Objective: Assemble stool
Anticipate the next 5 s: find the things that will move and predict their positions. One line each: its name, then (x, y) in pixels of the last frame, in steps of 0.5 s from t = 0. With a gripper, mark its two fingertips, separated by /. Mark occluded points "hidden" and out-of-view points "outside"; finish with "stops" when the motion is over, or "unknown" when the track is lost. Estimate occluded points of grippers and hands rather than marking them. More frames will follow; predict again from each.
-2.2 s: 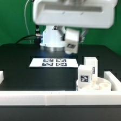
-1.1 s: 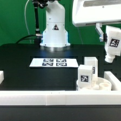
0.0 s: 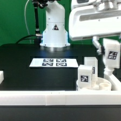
white stool leg: (111, 56) (108, 63) (109, 65) (110, 67) (109, 68) (108, 69) (107, 70) (106, 71) (105, 72) (102, 73) (101, 73)
white stool leg: (91, 70) (91, 70) (91, 70) (91, 70) (92, 70) (92, 69) (91, 69) (90, 69) (88, 69) (88, 70) (87, 70)
round white stool seat: (94, 86) (94, 86) (94, 86) (94, 86) (94, 86) (93, 86) (93, 86) (93, 86) (92, 86) stops
gripper: (105, 53)/(118, 51) (101, 61)/(114, 60) (100, 63)/(112, 62) (103, 64)/(115, 62) (103, 65)/(115, 64) (102, 65)/(114, 64) (101, 66)/(113, 65) (100, 68)/(112, 67) (99, 69)/(111, 68) (94, 67)/(117, 66) (94, 57)/(119, 55)

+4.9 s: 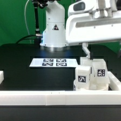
gripper: (92, 61)/(117, 59) (97, 56)/outside (93, 58)/(118, 56) (91, 59)/(115, 57) (90, 59)/(114, 57) (95, 61)/(115, 57) (97, 63)/(109, 58) (100, 64)/(105, 58) (106, 66)/(101, 60) (104, 65)/(102, 62) (102, 65)/(102, 62)

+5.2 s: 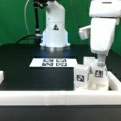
white stool leg: (100, 74) (104, 74) (107, 73) (110, 73) (111, 73) (112, 74) stops
white stool leg: (82, 78) (86, 78) (91, 78) (93, 78) (93, 76) (93, 77) (93, 78) stops
white stool leg: (89, 69) (90, 69) (92, 70) (93, 69) (93, 69) (91, 69) (90, 69) stops
round white stool seat: (91, 86) (94, 86) (96, 87) (98, 87) (97, 86) (97, 86) stops
gripper: (102, 65)/(103, 62) (100, 64)/(108, 62) (104, 63)/(116, 63) (104, 62)/(117, 63) (110, 61)/(119, 63) (112, 61)/(119, 63) (109, 54)/outside (106, 56)/outside (105, 57)/outside (107, 59)/outside (109, 60)/(120, 57)

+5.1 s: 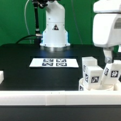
white stool leg: (111, 74) (111, 74) (111, 74) (111, 74) (111, 75) (111, 75) (111, 75) (110, 75) (109, 75) stops
white stool leg: (93, 78) (93, 78) (93, 78) (91, 78) (90, 78) (90, 78) (92, 78) (93, 78) (93, 78) (93, 77) (94, 77)
white stool leg: (90, 69) (90, 69) (90, 69) (92, 69) (92, 69) (93, 69) (93, 69) (93, 69) (94, 69) stops
gripper: (110, 61)/(120, 58) (115, 66)/(113, 61) (114, 68)/(108, 63) (111, 67)/(109, 64) (108, 66)/(111, 64) (106, 66)/(113, 65) (105, 65)/(116, 65) (105, 65)/(118, 66) (106, 64)/(117, 66) (109, 64)/(116, 67) (112, 64)/(116, 67)

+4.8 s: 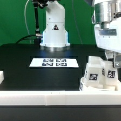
white stool leg: (109, 75) (107, 75) (105, 76) stops
white stool leg: (93, 77) (92, 77) (90, 78) (90, 78) (90, 78) (90, 78) (90, 78) (90, 78) (88, 78) (87, 77) (86, 77)
white stool leg: (95, 69) (93, 69) (92, 69) (92, 69) (92, 69) (92, 69) (92, 69) (92, 69) (93, 69) (94, 69) (95, 69)
gripper: (111, 65)/(117, 66) (112, 64)/(117, 66) (110, 57)/(120, 59) (110, 55)/outside (106, 57)/outside (105, 59)/outside (109, 61)/outside (109, 63)/(116, 58) (106, 70)/(111, 63) (102, 70)/(105, 65) (100, 69)/(108, 66)

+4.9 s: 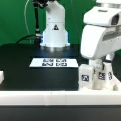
white stool leg: (105, 77) (106, 77) (107, 77) (107, 76) (110, 76) (111, 76) stops
white stool leg: (86, 77) (85, 77) (84, 76) (85, 75) (86, 74) stops
white stool leg: (95, 69) (96, 70) (97, 70) (99, 69) (99, 69) (98, 69) stops
gripper: (101, 69)/(107, 66) (99, 68)/(110, 67) (101, 67)/(113, 68) (103, 67)/(115, 69) (109, 67)/(116, 70) (111, 66)/(116, 70) (108, 60)/outside (104, 60)/outside (101, 62)/outside (103, 63)/outside (103, 64)/(120, 60)

